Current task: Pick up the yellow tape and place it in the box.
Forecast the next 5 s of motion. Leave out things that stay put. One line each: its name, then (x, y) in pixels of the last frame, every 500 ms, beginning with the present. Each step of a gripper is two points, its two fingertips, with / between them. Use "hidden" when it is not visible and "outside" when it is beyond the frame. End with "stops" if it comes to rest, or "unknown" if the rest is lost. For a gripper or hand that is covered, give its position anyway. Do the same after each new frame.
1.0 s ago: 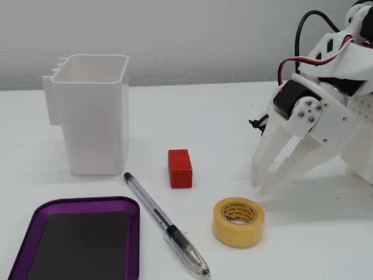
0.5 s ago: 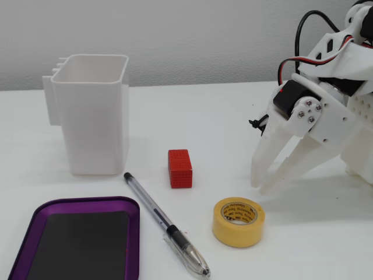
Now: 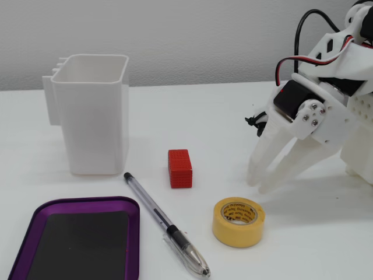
yellow tape roll: (238, 222) (238, 222) (235, 223) (230, 224) (228, 225) (228, 225) (228, 225) (228, 225) (257, 220) (143, 134) (94, 218)
white robot gripper: (250, 185)/(261, 192) (233, 149)/(247, 159) (237, 176)/(259, 178) (247, 217)/(276, 209) (246, 217)/(276, 208) (245, 218)/(275, 208) (237, 211)/(270, 204) (235, 225)/(266, 219) (262, 222)/(276, 217) (153, 136)/(168, 157) (105, 220)/(122, 230)

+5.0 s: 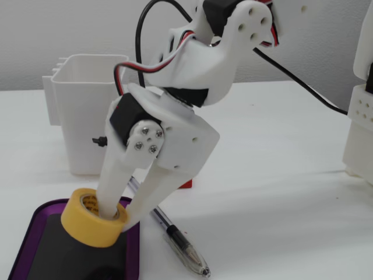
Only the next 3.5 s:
yellow tape roll: (94, 218) (72, 263) stops
white robot gripper: (105, 220)/(122, 230) (102, 170)/(142, 180) (231, 54)/(266, 80) (241, 105)/(266, 124) (251, 156)/(265, 168) (256, 187)/(265, 194) stops

